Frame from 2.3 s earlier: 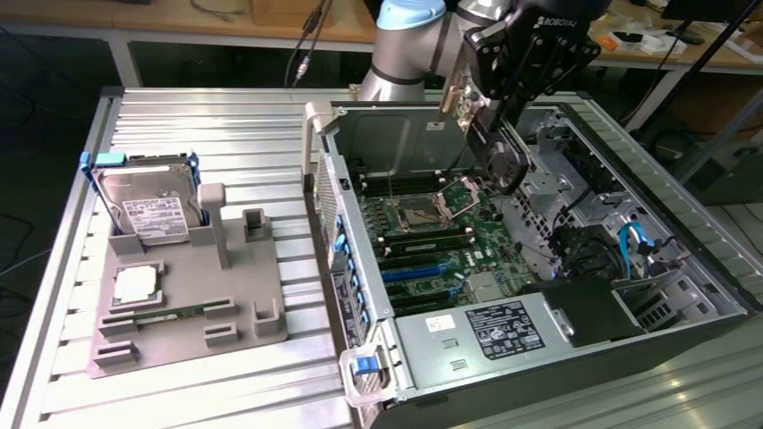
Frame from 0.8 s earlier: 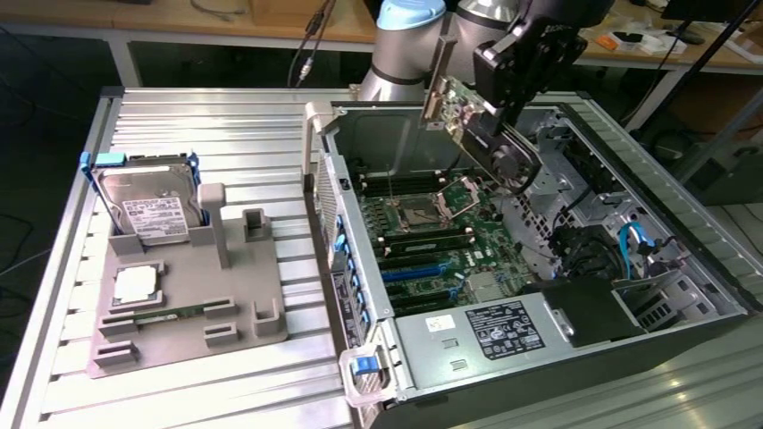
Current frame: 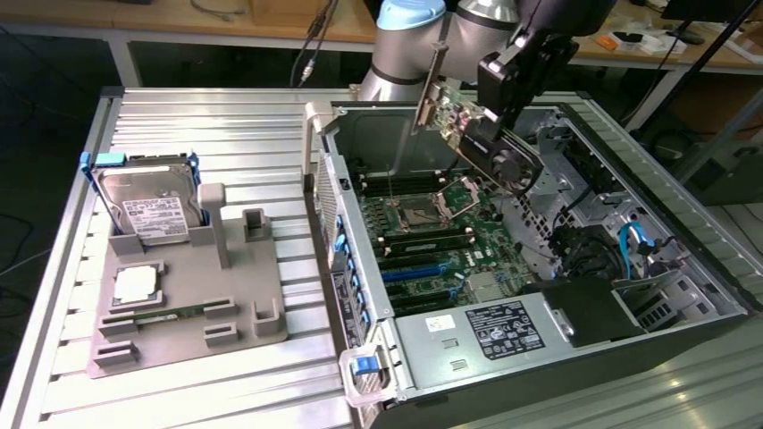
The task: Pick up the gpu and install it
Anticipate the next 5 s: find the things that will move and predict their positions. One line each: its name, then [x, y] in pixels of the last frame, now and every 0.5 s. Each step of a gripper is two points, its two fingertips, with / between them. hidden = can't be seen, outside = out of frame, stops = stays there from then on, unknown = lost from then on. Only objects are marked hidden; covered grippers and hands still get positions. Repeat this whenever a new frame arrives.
graphics card: [477, 138] [475, 141] [473, 143] [471, 146] [469, 148] [468, 150] [466, 152] [465, 155] [464, 157] stops
gripper: [498, 129]/[489, 134] [497, 132]/[488, 137] [495, 135]/[488, 141] [494, 137]/[487, 144] [491, 139]/[487, 147] [489, 141]/[486, 150] [488, 143]/[486, 152] [486, 144]/[485, 154] stops

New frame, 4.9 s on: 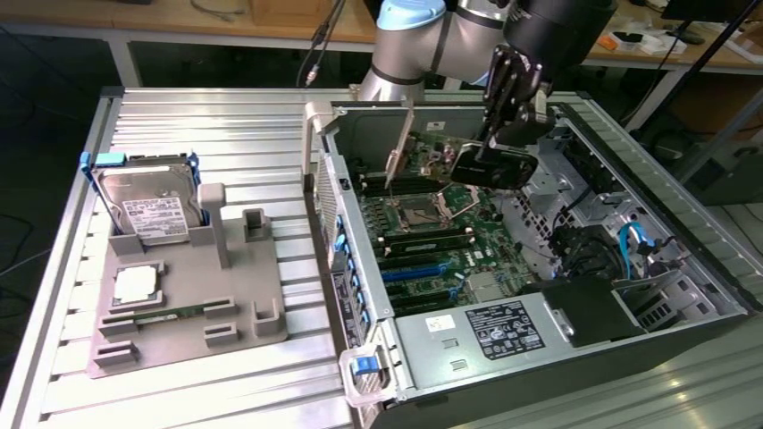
graphics card: [463, 161] [462, 163] [461, 165] [461, 169] [459, 175] [457, 181] [455, 187] [452, 193] [450, 198] [448, 202] [445, 206]
gripper: [483, 147]/[486, 158] [482, 147]/[486, 158] [482, 148]/[487, 158] [481, 150]/[487, 160] [478, 154]/[486, 164] [477, 158]/[485, 169] [475, 167]/[482, 177] [473, 174]/[480, 184] [471, 179]/[477, 190] [469, 185]/[475, 195] [467, 190]/[472, 200]

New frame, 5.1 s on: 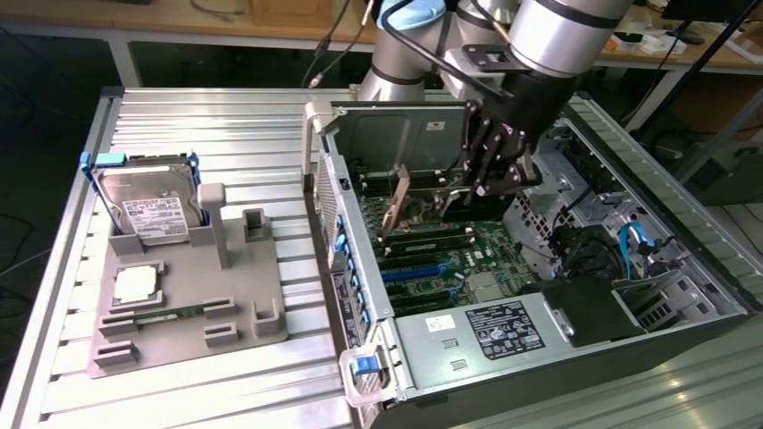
graphics card: [445, 207] [441, 213] [437, 218] [434, 223] [431, 228] [426, 234] [423, 239] [421, 243] [419, 248] stops
gripper: [467, 190]/[472, 201] [464, 195]/[469, 205] [455, 201]/[461, 211] [452, 205]/[457, 216] [451, 210]/[455, 220] [449, 214]/[453, 224] [439, 227]/[443, 237] [434, 236]/[439, 247] stops

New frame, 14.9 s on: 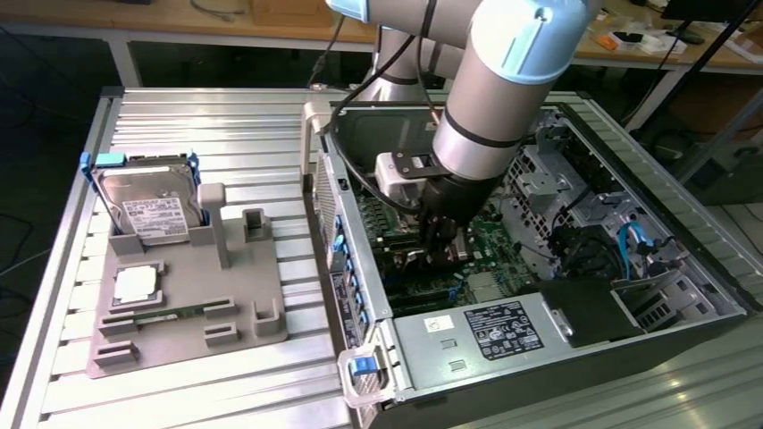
gripper: [418, 253]/[422, 264] [418, 255]/[422, 265] [418, 255]/[422, 265] [418, 255]/[422, 265] [417, 251]/[423, 269] [417, 250]/[424, 269] [420, 245]/[428, 264] [424, 240]/[432, 260] [428, 240]/[434, 256] [432, 247]/[432, 248] [432, 248]/[432, 248]

